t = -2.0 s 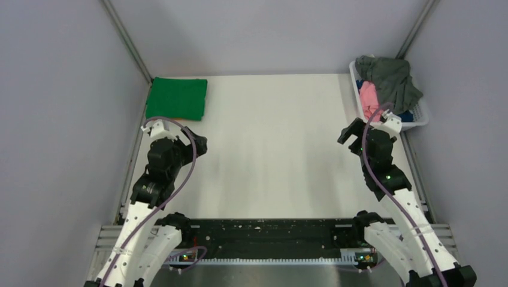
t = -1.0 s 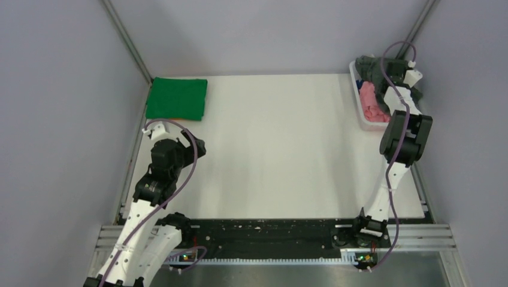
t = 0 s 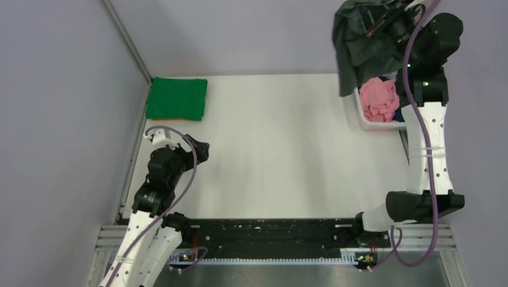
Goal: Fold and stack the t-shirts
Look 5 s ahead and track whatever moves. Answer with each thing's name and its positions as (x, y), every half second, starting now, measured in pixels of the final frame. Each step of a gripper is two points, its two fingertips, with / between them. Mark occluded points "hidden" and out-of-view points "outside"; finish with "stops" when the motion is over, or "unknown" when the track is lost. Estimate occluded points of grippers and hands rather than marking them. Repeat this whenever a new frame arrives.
dark grey t-shirt: (366, 44) (268, 115) (263, 152) (264, 156) (265, 156) (263, 150) (265, 132) (268, 140) (268, 165) stops
robot's left gripper: (188, 153)/(207, 144) (186, 158)/(204, 148) (201, 175)/(217, 165) (214, 178)/(231, 168) (219, 161)/(235, 153) (230, 154)/(230, 154) (192, 109)/(192, 109) (166, 115)/(166, 115) (203, 108)/(203, 108) (206, 132)/(225, 123) (221, 162)/(240, 154)
robot's right gripper: (357, 5)/(358, 5) (283, 89)/(284, 88) (317, 152)/(339, 156) (315, 143)/(337, 147) (305, 135)/(318, 136) (313, 135)/(313, 135) (345, 98)/(345, 98) (388, 92)/(389, 92) (343, 103)/(343, 103) (316, 120)/(338, 124) (304, 150)/(324, 154)

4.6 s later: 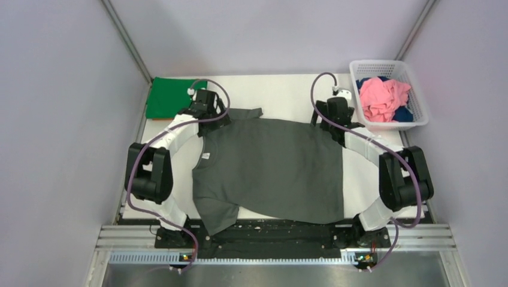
dark grey t-shirt: (267, 168) (267, 168) (269, 145) (270, 134) (270, 134) (270, 134) (270, 134) (270, 134) (272, 128) (261, 134) (245, 170)
robot's left gripper: (209, 132)/(228, 123) (222, 165)/(241, 157) (227, 140)/(245, 131) (222, 134)/(241, 126) (209, 191)/(229, 183) (221, 194)/(231, 190) (228, 190)/(228, 190) (225, 189)/(225, 189) (218, 151)/(218, 151) (179, 107)/(179, 107) (137, 101)/(137, 101)
robot's right gripper: (314, 120)/(336, 124) (304, 152)/(323, 157) (302, 118)/(320, 126) (317, 114)/(337, 122) (331, 151)/(350, 164) (332, 161)/(351, 174) (332, 171)/(344, 179) (330, 171)/(336, 175) (340, 154)/(340, 154) (361, 116)/(361, 116) (373, 119)/(373, 119)

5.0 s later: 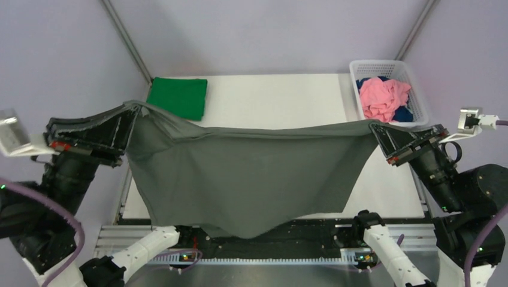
dark grey t-shirt: (244, 173) (271, 190) (269, 179) (271, 168) (271, 168) (271, 168) (271, 168) (271, 168) (272, 165) (272, 150) (270, 139)
robot's left gripper: (140, 99)/(140, 99) (216, 101)/(216, 101) (224, 112)/(224, 112) (219, 94)/(237, 87) (234, 117)/(250, 108) (241, 116)/(257, 107) (248, 93)/(263, 85) (227, 97)/(246, 89) (228, 132)/(246, 125) (227, 114)/(244, 106) (230, 102)/(247, 94)
robot's right gripper: (373, 119)/(373, 119) (343, 127)/(343, 127) (332, 130)/(332, 131) (328, 107)/(343, 118) (311, 127)/(329, 135) (307, 132)/(325, 140) (309, 132)/(326, 140) (312, 133)/(331, 141) (314, 135)/(332, 143) (311, 117)/(329, 125) (316, 113)/(334, 123)

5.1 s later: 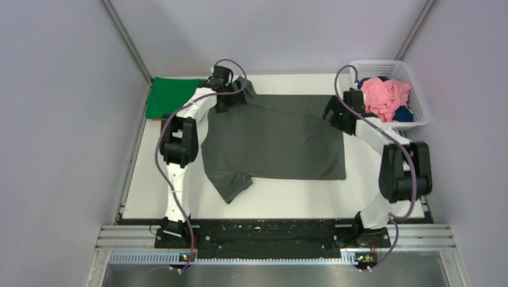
robot's left gripper: (228, 110)/(246, 104) (216, 171)/(237, 166) (214, 203)/(229, 200) (231, 198)/(231, 198) (226, 203)/(226, 203) (226, 209)/(226, 209) (230, 209)/(230, 209) (237, 184)/(237, 184) (234, 151)/(234, 151) (230, 133)/(230, 133) (230, 128)/(230, 128)
robot's right gripper: (321, 118)/(340, 128) (335, 147)/(354, 159) (334, 152)/(353, 163) (334, 153)/(353, 165) (336, 174)/(347, 182) (342, 180)/(342, 180) (346, 180)/(346, 181) (344, 179)/(344, 179) (342, 157)/(342, 157) (343, 146)/(343, 146) (342, 141)/(342, 141)

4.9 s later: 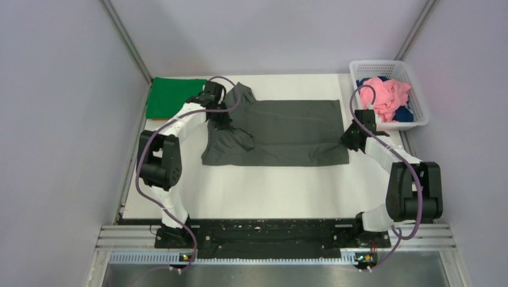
dark grey t-shirt: (272, 132) (272, 132) (272, 132) (270, 145) (270, 165) (271, 172) stops
robot's left gripper: (230, 128)/(230, 128) (221, 125)/(240, 118) (228, 149)/(246, 141) (223, 168)/(241, 158) (218, 192)/(237, 181) (213, 189)/(232, 179) (219, 130)/(240, 123) (225, 113)/(239, 111) (235, 121)/(237, 120) (235, 125)/(235, 125) (233, 129)/(233, 129)
robot's right gripper: (342, 142)/(342, 142) (335, 129)/(353, 142) (308, 141)/(326, 148) (307, 161)/(326, 169) (310, 186)/(329, 197) (316, 182)/(335, 193) (326, 156)/(346, 166) (326, 153)/(349, 162) (329, 153)/(352, 162) (334, 144)/(355, 154) (338, 132)/(351, 138)

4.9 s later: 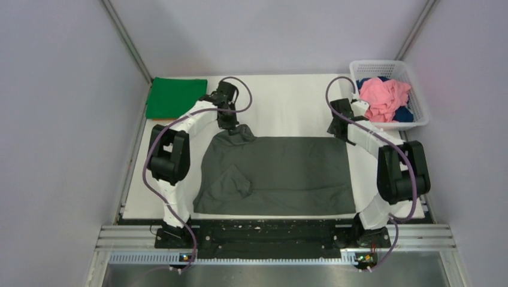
dark grey t-shirt: (271, 174) (272, 175) (273, 176) (275, 181) (275, 184) stops
robot's left gripper: (233, 129)/(233, 129) (234, 134)/(234, 134) (231, 140)/(231, 140) (225, 151)/(225, 151) (218, 163)/(218, 163) (219, 189)/(219, 189) (211, 201)/(230, 192) (231, 177)/(252, 172) (242, 184)/(263, 182) (243, 196)/(264, 196) (239, 190)/(259, 189)
robot's right gripper: (337, 132)/(352, 139) (339, 135)/(348, 139) (345, 141)/(345, 141) (349, 144)/(349, 144) (348, 141)/(348, 141) (348, 148)/(348, 148) (342, 159)/(362, 169) (320, 156)/(339, 163) (319, 158)/(338, 164) (319, 160)/(338, 166) (315, 162)/(334, 167)

